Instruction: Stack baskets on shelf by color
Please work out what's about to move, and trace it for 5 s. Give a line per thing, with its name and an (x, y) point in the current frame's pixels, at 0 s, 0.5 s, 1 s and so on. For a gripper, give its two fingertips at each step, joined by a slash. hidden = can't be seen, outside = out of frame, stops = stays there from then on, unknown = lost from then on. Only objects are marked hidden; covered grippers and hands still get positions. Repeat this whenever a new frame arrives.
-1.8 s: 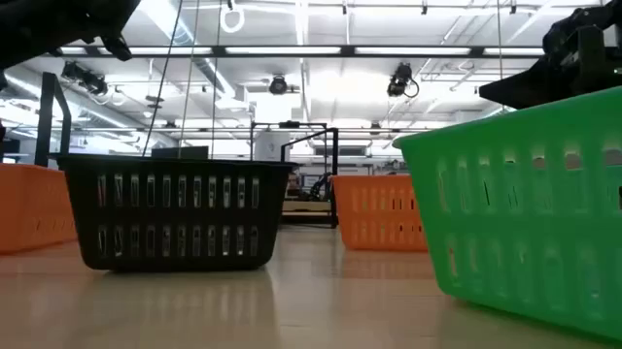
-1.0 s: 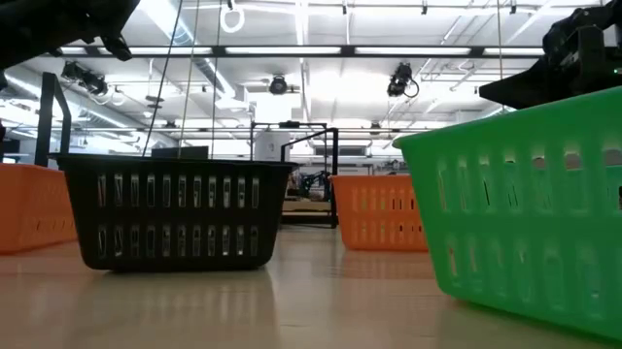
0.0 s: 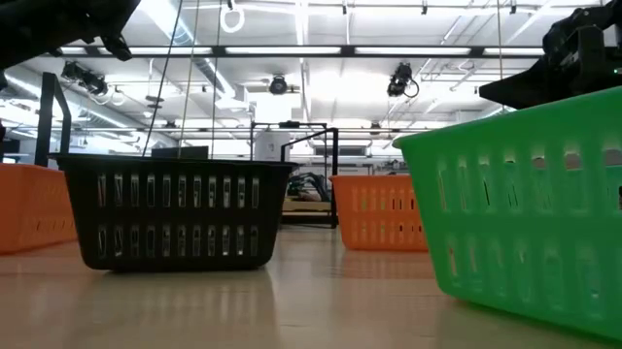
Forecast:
robot's left gripper: outside outside (189, 38)/(186, 27) (223, 72)/(225, 53) (226, 71)/(228, 50) (226, 70)/(227, 49) (225, 67)/(225, 46) (221, 79)/(221, 60) (220, 41)/(210, 11) (222, 56)/(207, 6) (196, 73)/outside
robot's right gripper: (477, 94)/(477, 94) (479, 57)/(479, 58) (470, 27)/(468, 34) (525, 135)/(496, 138) (523, 188)/(490, 185) (513, 199)/(484, 193) (513, 209)/(486, 202) (510, 208)/(484, 202) (503, 208)/(479, 201) (512, 204)/(493, 197) (490, 141)/(480, 140)

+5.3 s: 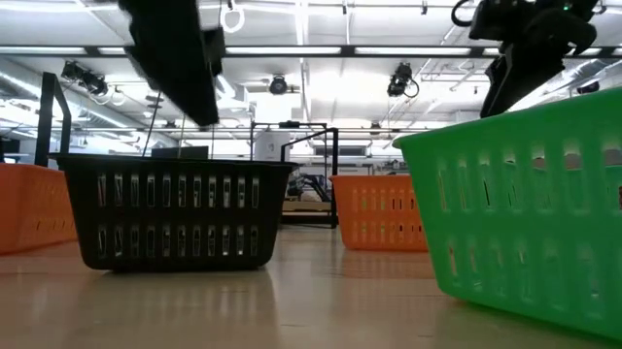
black plastic basket: (177, 212) (177, 212) (236, 158) (201, 97) (162, 125) (128, 167) (119, 169) (112, 170) stops
robot's left gripper: (204, 129)/(183, 73) (176, 220)/(159, 214) (240, 131)/(240, 130) (214, 90)/(214, 90) (157, 128)/(158, 128) (131, 168)/(132, 168) (120, 170)/(121, 171) (113, 167)/(114, 171) (109, 158)/(110, 162) (132, 126)/(136, 127) (208, 19)/outside
robot's right gripper: (491, 116)/(481, 120) (491, 111)/(479, 116) (482, 112)/(471, 112) (468, 103)/(459, 104) (472, 105)/(461, 105) (485, 110)/(468, 110) (488, 112)/(471, 111) (490, 112)/(472, 112) stops

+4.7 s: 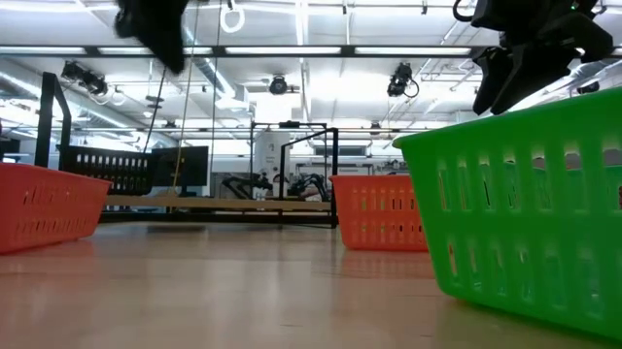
orange plastic basket: (392, 212) (392, 212) (392, 212) (392, 212) (392, 212) (377, 211) (363, 196) (282, 86) (249, 84) (223, 135) (222, 166)
robot's left gripper: (182, 71)/(188, 63) (151, 62)/(146, 40) (111, 86)/(105, 63) (79, 95)/(71, 77) (139, 103)/(141, 90) (135, 102)/(135, 89) (130, 99)/(127, 85) (145, 89)/(139, 80) outside outside outside
robot's right gripper: (492, 114)/(474, 114) (493, 114)/(475, 114) (511, 100)/(484, 110) (517, 91)/(474, 108) (461, 116)/(419, 131) (405, 214)/(391, 209) (396, 182)/(394, 182) (301, 88)/(300, 87) (267, 87)/(267, 87) (233, 135)/(232, 135) (233, 162)/(233, 162)

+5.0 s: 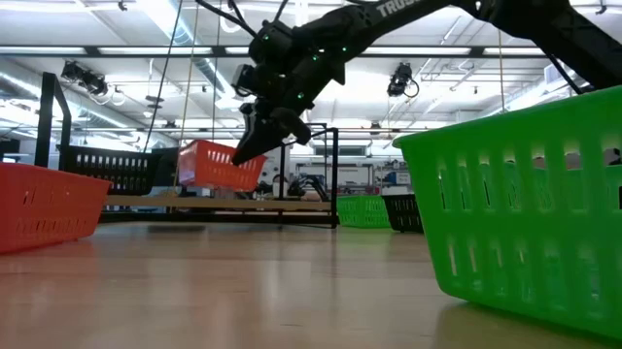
orange plastic basket: (222, 166) (217, 171) (213, 175) stops
robot's left gripper: outside outside outside outside outside outside (176, 5)/outside (95, 55)/(80, 41) (16, 22)/outside outside outside
robot's right gripper: (233, 162)/(233, 162) (226, 168)/(225, 167) (224, 168)/(221, 166) (219, 163)/(216, 161) (219, 162)/(216, 160) (234, 144)/(228, 138) (332, 110)/(321, 121) (412, 132)/(398, 142) (480, 74)/(459, 91) (496, 125)/(469, 133) (525, 96)/(487, 109)

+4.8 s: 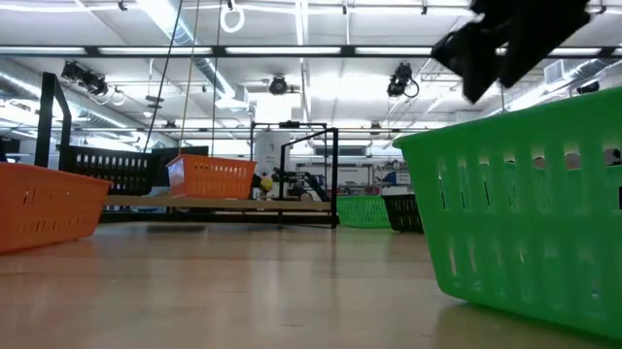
green plastic basket: hidden hidden hidden hidden hidden hidden hidden (196, 61) (292, 175) (303, 207) (303, 211)
robot's left gripper: outside outside outside outside outside outside outside (222, 30)/(222, 30) (287, 177)/(287, 177) (301, 163)/(312, 150) outside
robot's right gripper: (505, 88)/(471, 103) (508, 103)/(478, 113) (506, 119)/(479, 123) (479, 126)/(456, 126) (477, 126)/(454, 125) (477, 125)/(455, 126) (477, 126)/(454, 125) (483, 84)/(464, 86) (507, 54)/(493, 62) (490, 73)/(473, 77) (443, 53)/(424, 63)

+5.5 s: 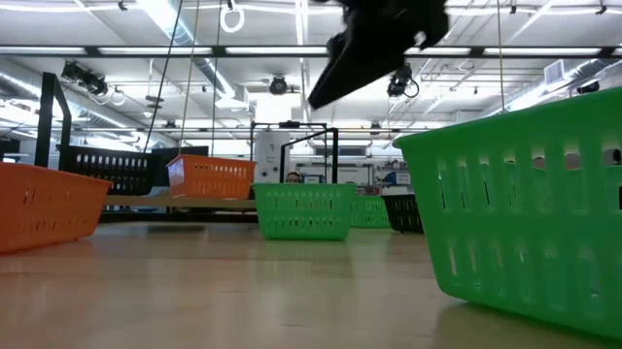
green plastic basket: (303, 211) (303, 211) (326, 209) (327, 147) (311, 151) (301, 151) (299, 162) (298, 173) (295, 182) (290, 182) (289, 182)
robot's right gripper: (317, 108)/(309, 111) (303, 208)/(303, 203) (335, 213)/(335, 213) (346, 150)/(346, 150) (326, 157)/(325, 157) (316, 158)/(315, 158) (303, 168)/(303, 168) (306, 182)/(305, 181) (304, 180)/(301, 177) (301, 177)/(300, 177) (300, 176)/(295, 171)

